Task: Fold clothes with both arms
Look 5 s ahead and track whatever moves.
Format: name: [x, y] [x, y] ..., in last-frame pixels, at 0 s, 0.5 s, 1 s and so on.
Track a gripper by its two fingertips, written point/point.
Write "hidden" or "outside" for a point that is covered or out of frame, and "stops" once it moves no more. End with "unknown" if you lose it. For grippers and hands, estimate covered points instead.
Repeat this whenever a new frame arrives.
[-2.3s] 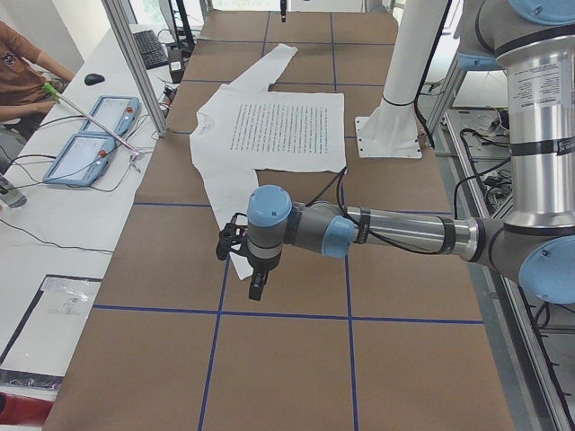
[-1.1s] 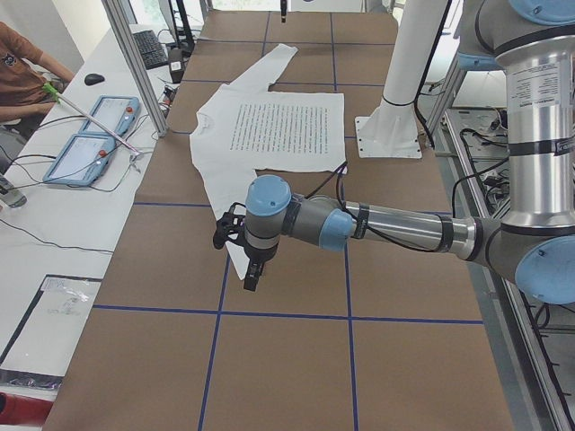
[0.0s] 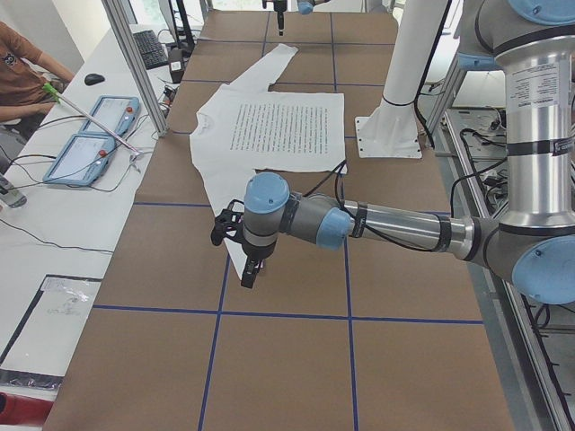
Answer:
robot's left gripper: [249, 283]/[259, 254] [247, 282]/[258, 253] [247, 282]/[258, 254] [246, 281]/[258, 252] [244, 279]/[256, 250] [244, 278]/[256, 249] [245, 273]/[257, 245] [245, 269]/[257, 241] stops
robot's right gripper: [282, 35]/[281, 28] [281, 42]/[281, 36] [280, 46]/[281, 40] [279, 48]/[281, 42] [281, 46]/[282, 45] [281, 45]/[281, 45] [278, 40]/[278, 40] [260, 40]/[260, 40] [233, 66]/[233, 66] [233, 103]/[233, 103] [242, 117]/[242, 117]

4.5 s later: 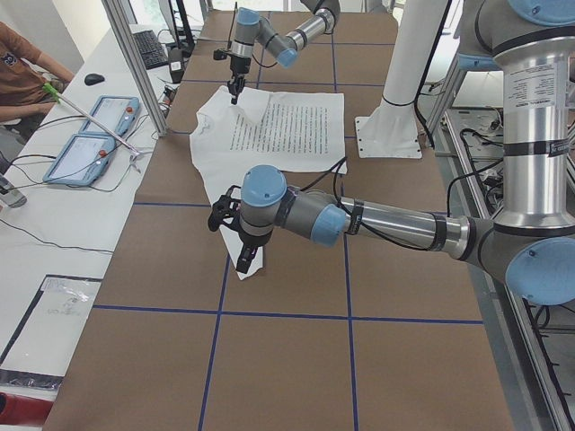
robot's left gripper: [245, 267]/[257, 239] [245, 267]/[257, 239] [244, 266]/[257, 238] [243, 265]/[256, 237] [244, 269]/[257, 241] [237, 275]/[247, 246] [236, 272]/[243, 245] [228, 272]/[235, 248] [231, 279]/[236, 256] [237, 280]/[240, 262] [239, 281]/[242, 265]
robot's right gripper: [234, 104]/[234, 104] [242, 119]/[242, 118] [244, 124]/[244, 124] [244, 125]/[244, 125] [243, 128]/[247, 127] [244, 106]/[253, 104] [247, 75]/[256, 72] [256, 50]/[261, 46] [259, 45]/[264, 41] stops

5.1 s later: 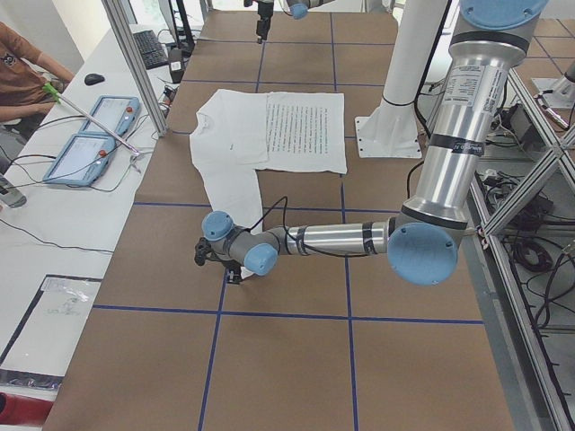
white long-sleeved printed shirt: [258, 147] [258, 147] [258, 147] [259, 146] [260, 145] [262, 141] [264, 136] [266, 133] stops
robot's left gripper: [240, 280]/[243, 266] [242, 279]/[245, 267] [243, 277]/[245, 270] [242, 268]/[242, 267] [241, 222]/[241, 222] [239, 157]/[239, 157] [244, 110]/[244, 110] [254, 81]/[254, 81] [267, 76]/[267, 76] [275, 77]/[275, 77] [275, 77]/[275, 76]
robot's right gripper: [260, 44]/[265, 40] [260, 43]/[265, 40] [260, 43]/[265, 40] [260, 43]/[265, 40] [260, 41]/[265, 38] [259, 35]/[264, 31] [260, 32]/[264, 28] stops

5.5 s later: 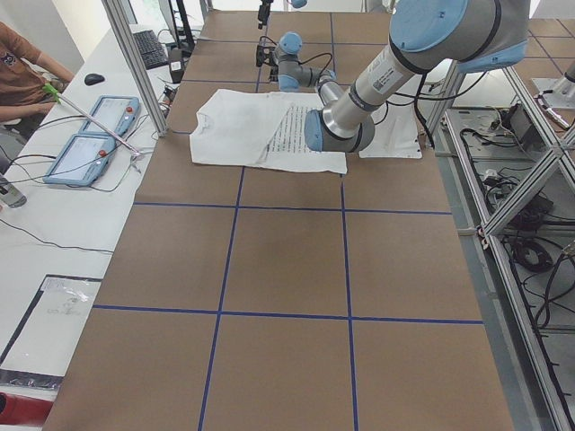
robot's left gripper: [270, 79]/[270, 67] [263, 90]/[263, 77] [272, 105]/[273, 92] [278, 112]/[279, 98] [278, 114]/[279, 100] [278, 115]/[278, 101] [278, 117]/[279, 103] [278, 117]/[279, 103] [282, 121]/[281, 107] [310, 152]/[307, 139] [334, 167]/[329, 156]
robot's right gripper: [261, 29]/[265, 26] [272, 39]/[278, 36] [293, 63]/[304, 60] [320, 83]/[331, 80] [331, 92]/[342, 87] [335, 96]/[344, 91] [337, 98]/[346, 93] [340, 97]/[343, 96] [341, 95]/[342, 95] stops

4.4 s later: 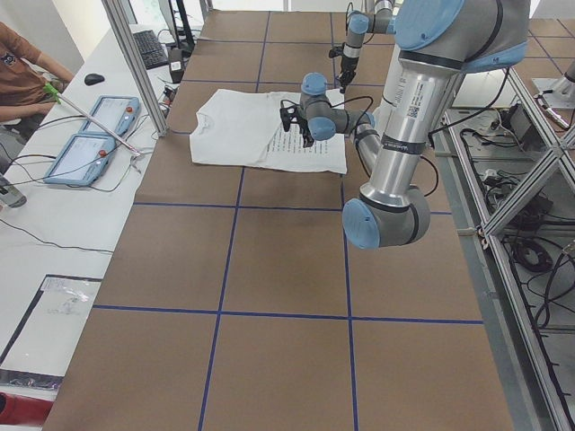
white long-sleeved printed shirt: [268, 130] [268, 130] [268, 130] [268, 130] [268, 130] [269, 130] [269, 130] [269, 131] [268, 133] [261, 133] [252, 133]
robot's left gripper: [304, 145]/[301, 132] [331, 165]/[326, 154] [341, 172]/[336, 162] [345, 173]/[339, 164] [346, 173]/[342, 166] [345, 168]/[345, 168] [361, 163]/[361, 163] [366, 150]/[366, 150] [328, 134]/[328, 134] [276, 138]/[276, 138] [235, 152]/[235, 152]
robot's right gripper: [342, 93]/[342, 93] [342, 92]/[342, 92] [342, 92]/[342, 92] [342, 92]/[342, 92] [342, 92]/[342, 92] [342, 92]/[342, 92] [348, 93]/[348, 92] [348, 87]/[348, 87] [322, 78]/[322, 78] [287, 79]/[287, 79] [253, 81]/[253, 81]

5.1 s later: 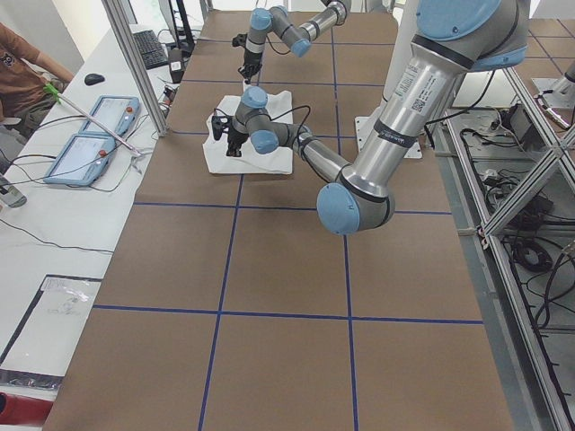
white long-sleeved printed shirt: [250, 133] [248, 133] [246, 134] [245, 134] [245, 134] [244, 135] [244, 135] [244, 135] [245, 134] [254, 128] [274, 118]
robot's left gripper: [230, 155]/[230, 155] [217, 161]/[217, 161] [210, 162]/[210, 162] [209, 163]/[209, 161] [209, 168]/[208, 159] [210, 171]/[209, 160] [211, 174]/[210, 162] [211, 173]/[210, 161] [211, 173]/[210, 161] [211, 173]/[210, 161] [218, 160]/[217, 148]
robot's right gripper: [248, 83]/[248, 83] [233, 87]/[233, 87] [229, 87]/[230, 87] [227, 88]/[230, 87] [232, 84]/[240, 81] [265, 88]/[275, 85] [279, 95]/[290, 91] [276, 96]/[287, 92] [278, 96]/[283, 94] [283, 91]/[283, 91] [316, 78]/[316, 78]

